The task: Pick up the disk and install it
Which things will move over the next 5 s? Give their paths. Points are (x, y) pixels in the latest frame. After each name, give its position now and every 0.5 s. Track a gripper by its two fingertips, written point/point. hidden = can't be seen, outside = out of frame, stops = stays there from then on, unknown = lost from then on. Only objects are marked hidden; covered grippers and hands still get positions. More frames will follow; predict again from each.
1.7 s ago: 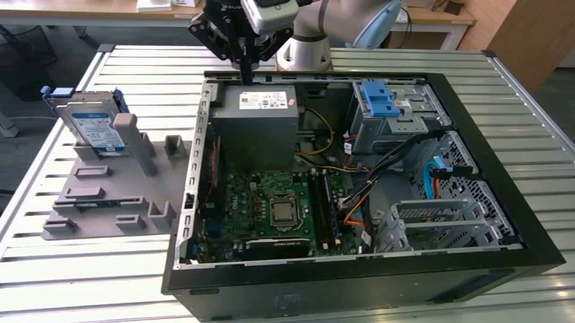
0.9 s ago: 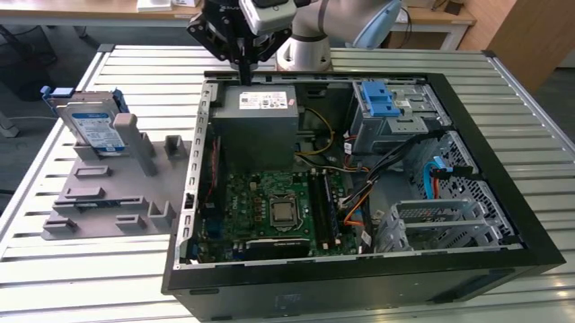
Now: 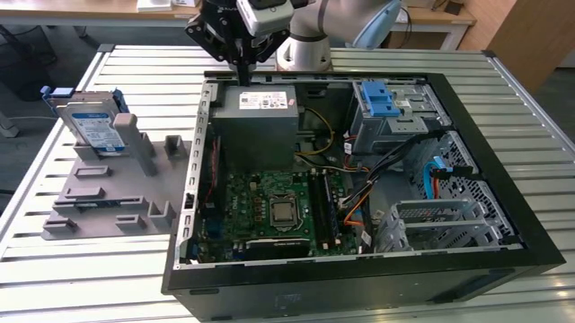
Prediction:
gripper: (246, 85)/(245, 85) (245, 85)/(245, 85) (244, 86)/(244, 86) (243, 86)/(243, 86) (243, 86)/(242, 86) (242, 87)/(241, 87) (241, 87)/(240, 87) (240, 87)/(239, 87) (239, 88)/(239, 88) (238, 88)/(237, 88) (234, 87)/(234, 87)

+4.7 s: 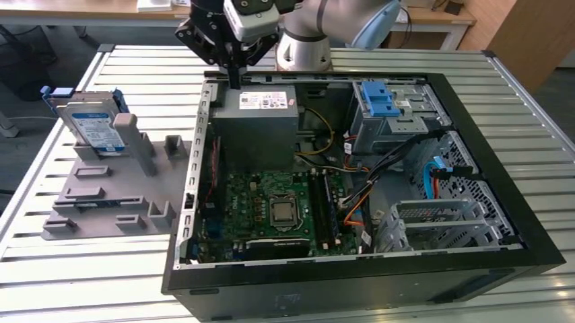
gripper: (237, 88)/(236, 88) (233, 87)/(232, 87) (230, 87)/(229, 87) (227, 87)/(226, 87) (227, 87)/(226, 87) (225, 87)/(225, 87) (223, 87)/(222, 87) (220, 87)/(219, 87) stops

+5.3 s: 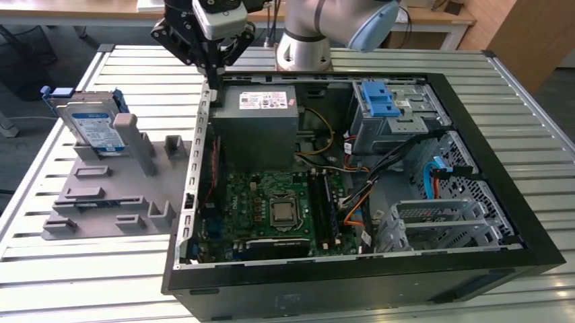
gripper: (217, 88)/(216, 88) (215, 88)/(215, 88) (213, 88)/(213, 88) (210, 88)/(209, 88) (207, 89)/(207, 89) (204, 88)/(203, 88) (198, 86)/(197, 86) (191, 85)/(191, 85) stops

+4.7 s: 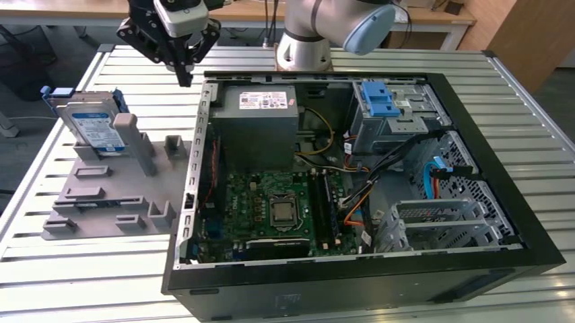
gripper: (187, 86)/(187, 86) (187, 85)/(187, 85) (184, 83)/(183, 83) (179, 82)/(179, 82) (175, 83)/(175, 83) (171, 83)/(170, 83) (167, 83)/(166, 83) (163, 83)/(163, 83) (160, 82)/(159, 82) stops

